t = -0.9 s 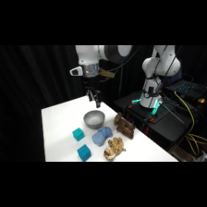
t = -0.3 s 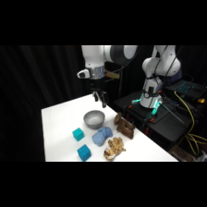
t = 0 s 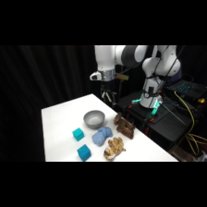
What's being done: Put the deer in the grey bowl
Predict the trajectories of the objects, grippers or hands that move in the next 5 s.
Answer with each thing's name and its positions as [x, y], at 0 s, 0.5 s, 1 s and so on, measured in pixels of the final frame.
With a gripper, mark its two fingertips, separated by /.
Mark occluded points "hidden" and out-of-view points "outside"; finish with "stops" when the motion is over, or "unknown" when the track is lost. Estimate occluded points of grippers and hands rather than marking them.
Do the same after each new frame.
brown plush deer: [125, 126] [125, 126] [125, 126] [124, 127] [124, 128] [123, 126] [115, 112] [99, 104] [93, 110] [90, 113] [92, 115]
gripper: [106, 102]/[114, 107] [114, 109]/[122, 113] [118, 117]/[126, 122] [122, 123]/[131, 128] [121, 126]/[123, 128] [121, 125]/[122, 126] [113, 110]/[114, 110] [98, 101]/[99, 101] [92, 106]/[92, 107] [89, 110]/[90, 111] [88, 105]/[91, 111]

